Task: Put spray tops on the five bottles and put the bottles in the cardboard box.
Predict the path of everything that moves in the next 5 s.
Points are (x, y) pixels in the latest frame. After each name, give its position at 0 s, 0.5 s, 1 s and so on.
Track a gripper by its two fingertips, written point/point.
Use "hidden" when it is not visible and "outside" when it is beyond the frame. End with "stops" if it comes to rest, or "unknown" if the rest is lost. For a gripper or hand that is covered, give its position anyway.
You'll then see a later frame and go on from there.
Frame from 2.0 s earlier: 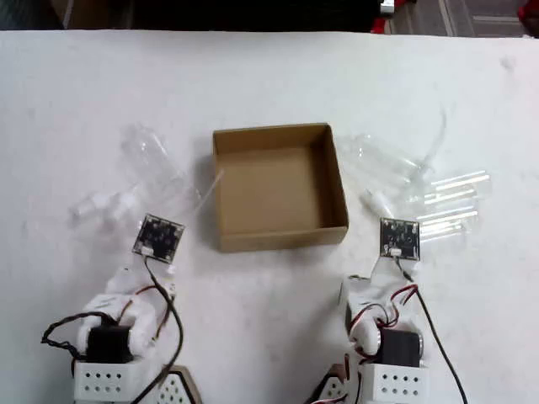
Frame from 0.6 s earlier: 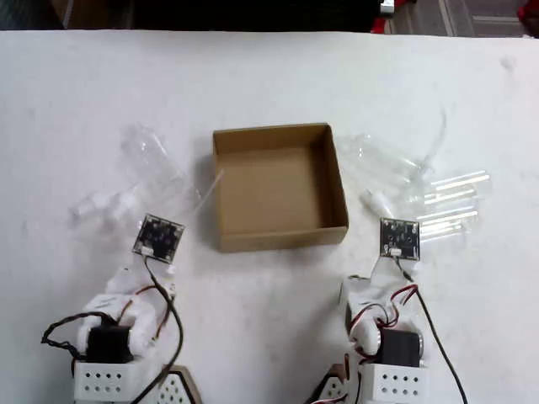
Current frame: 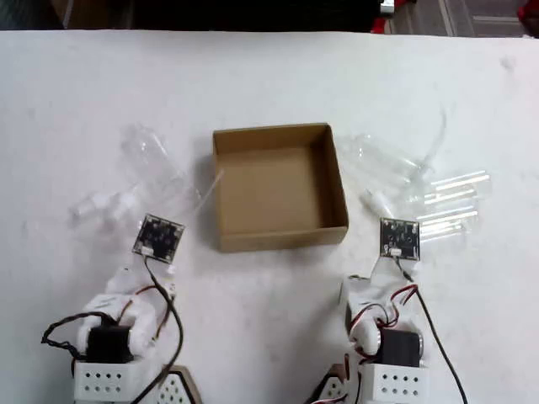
left gripper: (145, 274)/(152, 276) (144, 270)/(151, 273) (99, 224)/(107, 226) (58, 218)/(67, 220) (40, 212)/(49, 213) (47, 207)/(57, 209) (118, 179)/(127, 182) (126, 201)/(136, 204) (126, 206)/(136, 209) (124, 199)/(139, 202) (113, 168)/(150, 172)
right gripper: (362, 278)/(369, 279) (362, 278)/(369, 279) (362, 278)/(369, 279) (362, 278)/(369, 279) (362, 278)/(369, 279) (360, 244)/(368, 246) (369, 208)/(376, 210) (365, 201)/(400, 198) (297, 204)/(322, 191) (298, 209)/(330, 197) (306, 204)/(338, 194)

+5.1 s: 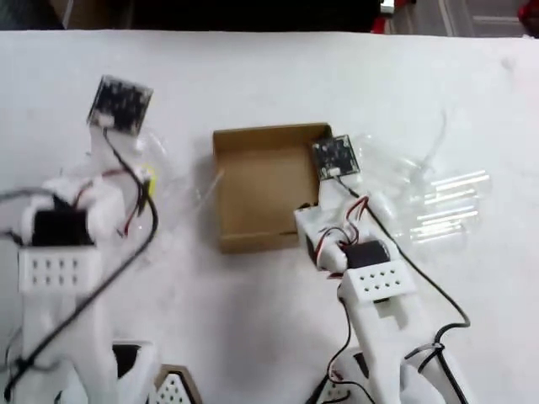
clear plastic bottle: (154, 158) (154, 158) (154, 158) (154, 158) (154, 158) (161, 157) (176, 140) (197, 108) (201, 133) (211, 159) (246, 145)
left gripper: (111, 164)/(152, 168) (107, 123)/(156, 123) (104, 124)/(149, 112) (106, 128)/(148, 114) (111, 133)/(150, 120) (131, 127)/(159, 118) (162, 96)/(184, 91) (200, 44)/(222, 43) (202, 56)/(228, 63) (202, 82)/(230, 92) (224, 86)/(247, 91)
right gripper: (307, 203)/(339, 194) (307, 202)/(336, 194) (307, 199)/(327, 194) (305, 200)/(320, 196) (302, 202)/(314, 198) (302, 202)/(313, 199) (304, 200)/(315, 197) (308, 197)/(318, 194) (309, 196)/(319, 194) (313, 195)/(323, 192) (327, 190)/(335, 188)

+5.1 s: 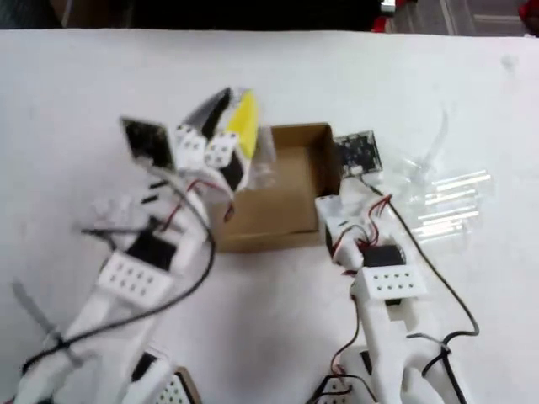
clear plastic bottle: (255, 141) (248, 139) (246, 141) (240, 142) (237, 142) (238, 144) stops
left gripper: (230, 88)/(251, 91) (241, 93)/(260, 97) (240, 99)/(258, 103) (229, 104)/(247, 106) (225, 104)/(243, 107) (223, 107)/(247, 109) (222, 108)/(251, 110) (220, 108)/(251, 110) (218, 107)/(253, 109) (203, 94)/(251, 94) (132, 94)/(191, 84)

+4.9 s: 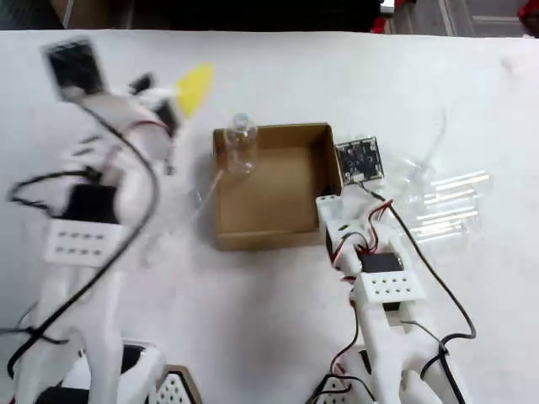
clear plastic bottle: (164, 210) (164, 210) (164, 210) (164, 210) (168, 208) (165, 199) (165, 199) (165, 199) (166, 206) (167, 211) (167, 211)
white spray top with tube: hidden (97, 208) (97, 208) (97, 208) (97, 208) (91, 195) (90, 193) (90, 190) stops
white spray top with tube: hidden (125, 198) (125, 198) (125, 198) (128, 194) (107, 187) (107, 187) (107, 187) (117, 192) (125, 195) (125, 195)
left gripper: (152, 75)/(211, 64) (52, 173)/(109, 165) (61, 254)/(120, 234) (83, 266)/(131, 237) (93, 261)/(138, 235) (61, 226)/(117, 203) (52, 215)/(110, 194) (44, 178)/(97, 158) (48, 213)/(99, 197) (55, 240)/(104, 226) (68, 241)/(119, 220)

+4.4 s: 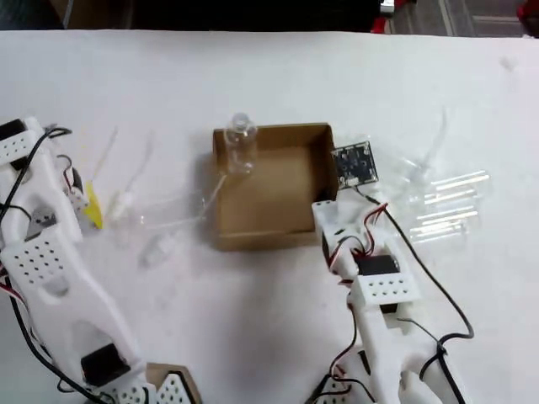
clear plastic bottle: (167, 211) (167, 211) (167, 211) (167, 214) (167, 217) (168, 222) (171, 230) stops
white spray top with tube: (170, 237) (170, 237) (170, 237) (170, 239) (171, 242) (171, 248) (171, 264) (173, 272) stops
left gripper: (52, 240)/(101, 227) (66, 241)/(116, 221) (79, 242)/(131, 215) (110, 249)/(169, 198) (121, 247)/(173, 198) (126, 238)/(168, 202) (129, 214)/(155, 199) (127, 176)/(153, 166) (122, 175)/(151, 158) (121, 199)/(150, 173) (119, 224)/(149, 188)

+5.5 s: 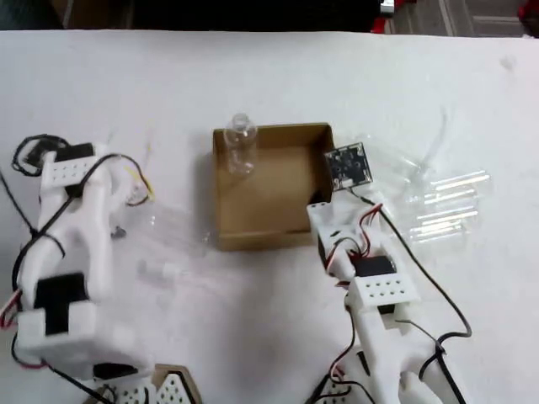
clear plastic bottle: (173, 227) (172, 231) (170, 238) (172, 235) (173, 233) (174, 230) (192, 200) (210, 188) (231, 166) (245, 176) (245, 196)
white spray top with tube: (173, 272) (173, 272) (173, 272) (163, 278) (154, 284) (145, 290) (139, 308) (136, 318) hidden hidden hidden
left gripper: (125, 234)/(154, 199) (131, 242)/(157, 209) (133, 233)/(143, 223) (134, 226)/(144, 215) (135, 219)/(145, 207) (136, 211)/(146, 199) (161, 157)/(175, 147) (182, 132)/(201, 126) (201, 116)/(221, 115) (230, 135)/(252, 140) (241, 159)/(262, 166)
right gripper: (318, 190)/(327, 189) (318, 190)/(327, 189) (318, 190)/(327, 189) (317, 190)/(325, 189) (316, 190)/(324, 189) (314, 190)/(323, 189) (314, 190)/(323, 189) (318, 190)/(327, 188) (335, 188)/(343, 187) (341, 184)/(350, 183) (345, 183)/(353, 182)

